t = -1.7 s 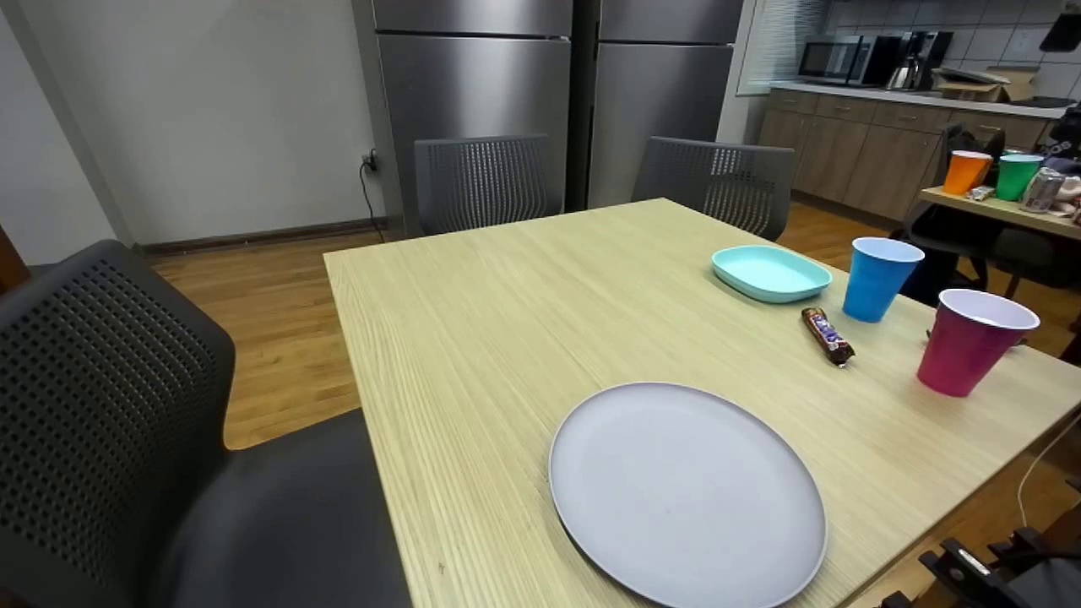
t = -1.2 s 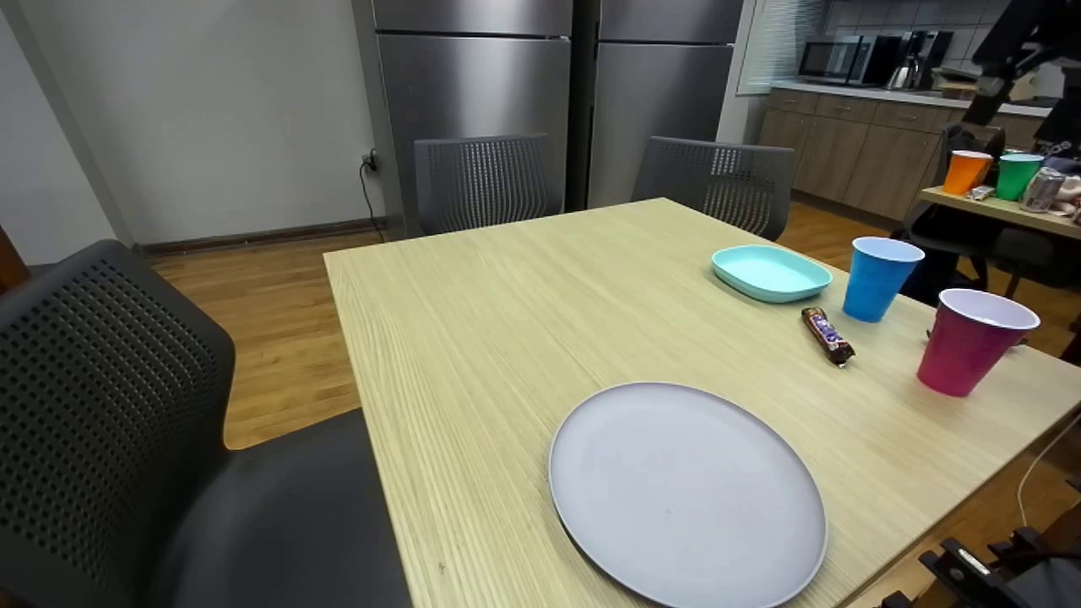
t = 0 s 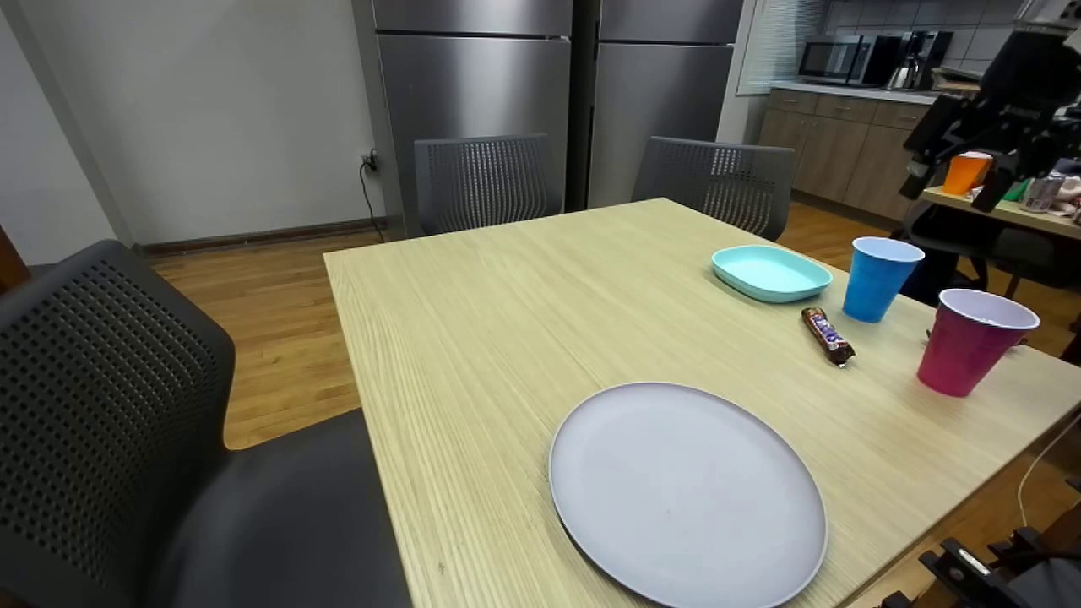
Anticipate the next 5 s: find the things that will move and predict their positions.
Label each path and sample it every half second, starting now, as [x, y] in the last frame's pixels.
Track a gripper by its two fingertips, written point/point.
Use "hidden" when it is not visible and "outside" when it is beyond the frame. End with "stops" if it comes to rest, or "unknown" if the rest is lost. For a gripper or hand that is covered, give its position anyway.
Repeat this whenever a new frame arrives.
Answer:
magenta plastic cup: [973, 343] [973, 343] [973, 343] [973, 343] [973, 343] [973, 343] [973, 343] [976, 343] [968, 320] [909, 308] [845, 312]
gripper: [976, 208]/[912, 199] [978, 244]/[911, 241] [989, 274]/[918, 275] [994, 289]/[922, 293] [991, 303]/[918, 308] [985, 316]/[917, 321] [962, 323]/[935, 326] [950, 324]/[947, 325] [948, 303]/[945, 303] [893, 273]/[890, 274] [828, 291]/[825, 292]

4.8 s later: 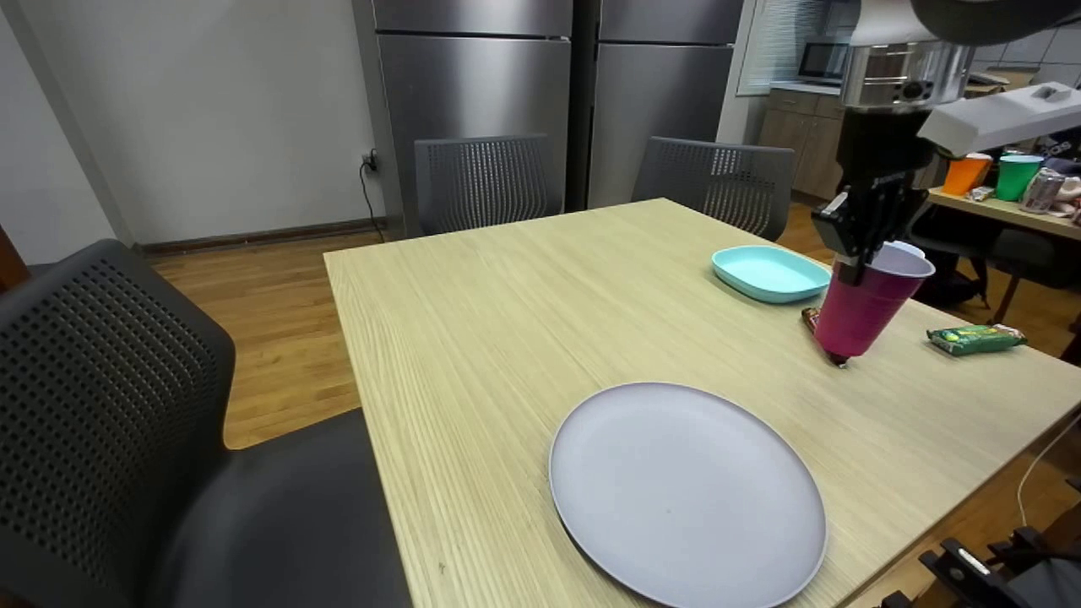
magenta plastic cup: [870, 302] [808, 328] [748, 356] [708, 385] [666, 409] [640, 423] [630, 433] [620, 436] stops
gripper: [853, 280]/[851, 281] [790, 311]/[787, 312] [732, 344]/[730, 347] [688, 380]/[685, 383] [640, 403]/[637, 406] [610, 417]/[607, 420] [608, 421]/[599, 429] [619, 392]/[574, 434] [619, 325]/[547, 377] [643, 266]/[565, 299] [697, 227]/[622, 245]

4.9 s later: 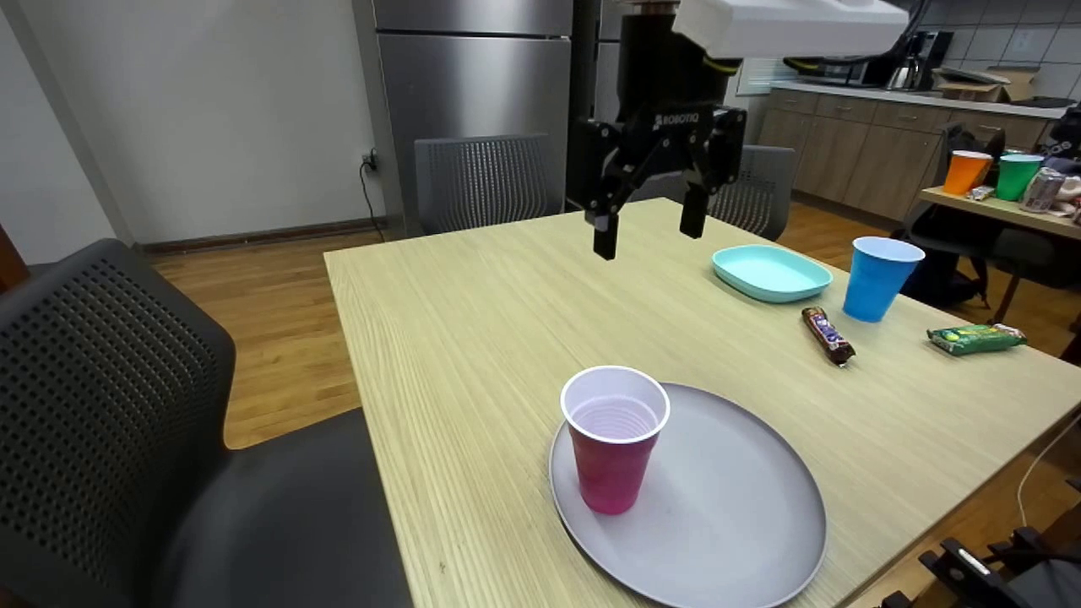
gripper: [683, 234]/[607, 256] [755, 211]/[679, 219] [834, 203]/[758, 203] [880, 203]/[809, 198] [907, 200]/[843, 197] [898, 200]/[838, 199] [896, 213]/[836, 212] [877, 257]/[817, 258] [849, 300]/[790, 301] [851, 321]/[791, 322] [863, 329]/[802, 330]

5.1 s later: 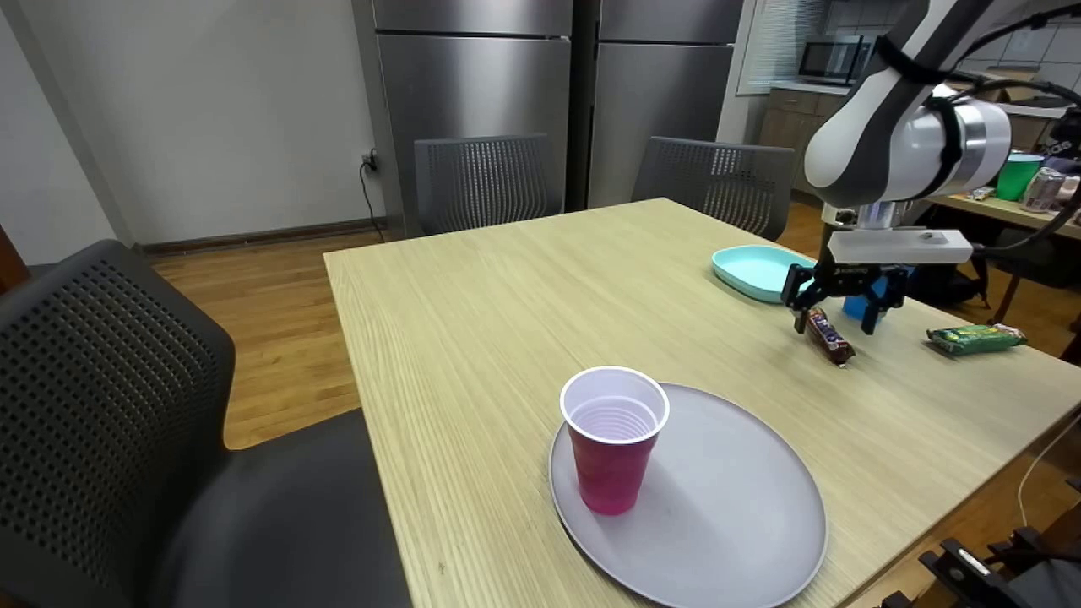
brown wrapped candy bar: [828, 336] [829, 338] [828, 324] [826, 309] [820, 291] [786, 259] [773, 244] [761, 248] [753, 257] [747, 268] [747, 270]
gripper: [864, 331]/[803, 332] [853, 341]/[813, 342] [839, 343]/[829, 344] [843, 330]/[834, 332] [824, 296]/[815, 298] [789, 262]/[781, 263] [775, 246]/[767, 246] [765, 254]/[757, 254] [756, 265]/[748, 265] [771, 255]/[735, 255] [796, 230]/[744, 230]

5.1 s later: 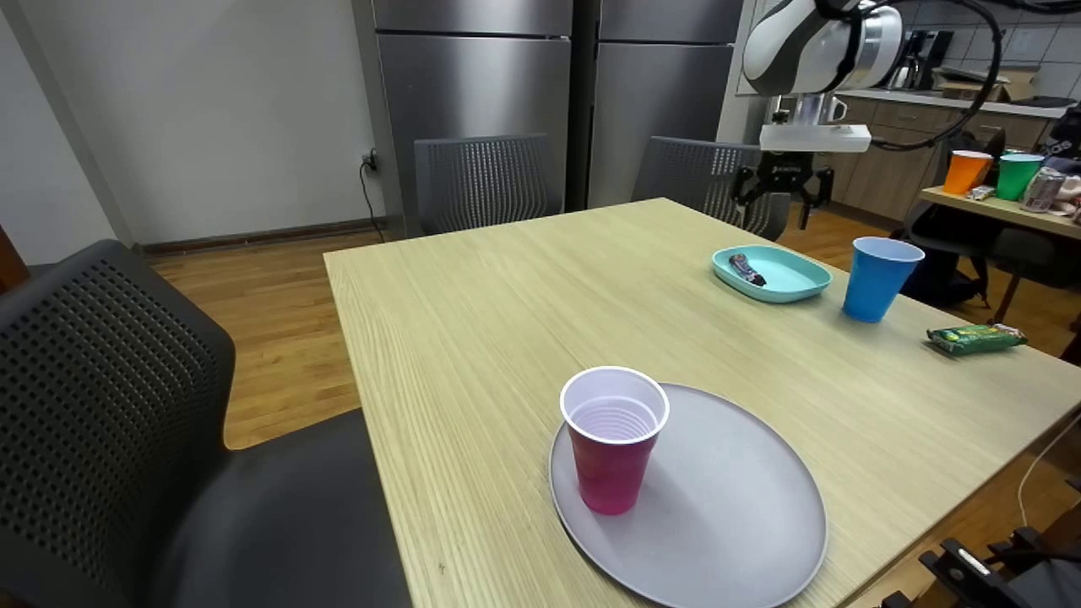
blue plastic cup: [878, 279] [878, 279] [878, 279] [878, 279] [877, 278] [866, 276] [861, 275] [873, 274] [875, 270] [860, 278] [826, 302]
gripper: [800, 227]/[748, 227] [839, 217]/[782, 215] [875, 231]/[814, 229] [877, 240]/[816, 238] [864, 258]/[805, 256] [845, 267]/[811, 266] [831, 264]/[825, 264] [844, 259]/[840, 259] [863, 249]/[859, 249] [836, 261]/[832, 262] [795, 289]/[790, 289]

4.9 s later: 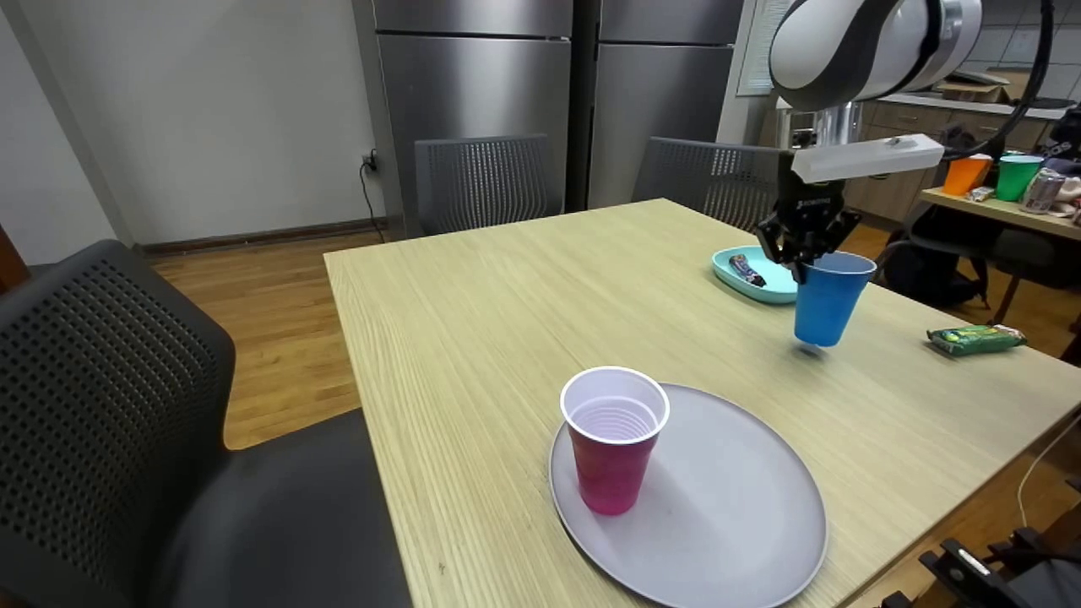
blue plastic cup: [829, 299] [815, 312] [816, 321] [808, 335] [792, 348] [775, 370] [770, 393] [766, 406] stops
gripper: [803, 283]/[799, 283] [783, 298]/[779, 299] [788, 310]/[784, 311] [782, 324]/[778, 326] [768, 338]/[765, 341] [754, 362]/[752, 365] [753, 388]/[751, 391] [755, 387]/[743, 409] [758, 367]/[731, 414] [749, 332]/[713, 363] [774, 271]/[725, 282]

